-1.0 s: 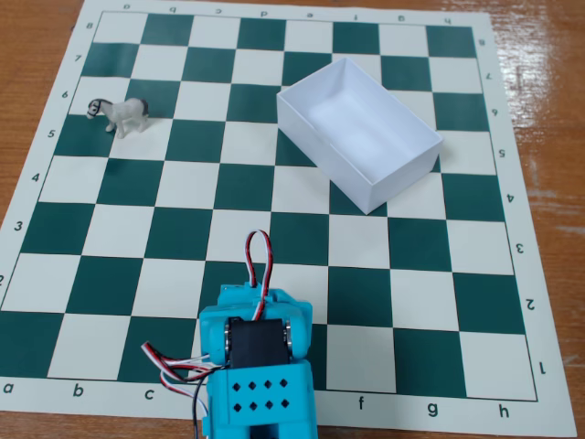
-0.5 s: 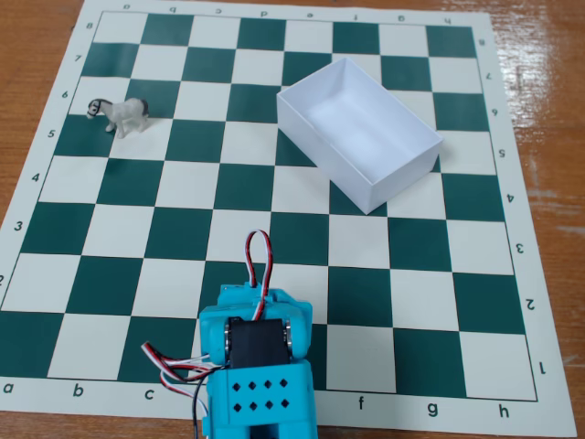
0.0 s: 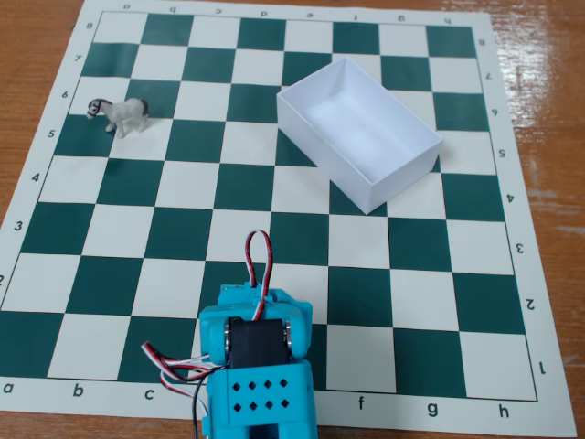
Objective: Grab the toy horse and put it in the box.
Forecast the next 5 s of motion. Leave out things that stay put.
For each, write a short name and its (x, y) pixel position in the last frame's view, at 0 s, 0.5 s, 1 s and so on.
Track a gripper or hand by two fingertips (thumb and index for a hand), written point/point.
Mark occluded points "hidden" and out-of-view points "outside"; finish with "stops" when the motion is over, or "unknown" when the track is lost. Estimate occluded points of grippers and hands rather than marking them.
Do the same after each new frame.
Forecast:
human hand: outside outside outside outside outside outside (581, 81)/(559, 80) (578, 91)/(555, 98) (583, 93)/(581, 106) outside outside
gripper: outside outside outside (222, 285)/(241, 248) (189, 257)/(207, 233) (192, 254)/(205, 229) (177, 256)/(187, 228) (174, 260)/(180, 243) (177, 257)/(178, 255) (213, 171)/(213, 168) (300, 227)/(301, 224)

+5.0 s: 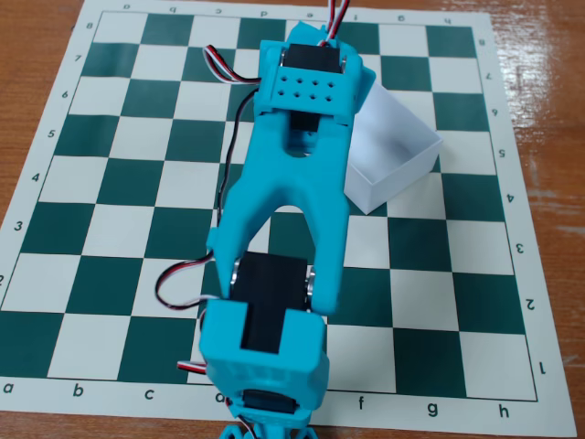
gripper: (300, 227)/(301, 224) (328, 221)/(329, 219) (335, 196)/(352, 154) (324, 227)/(324, 226) outside outside outside stops

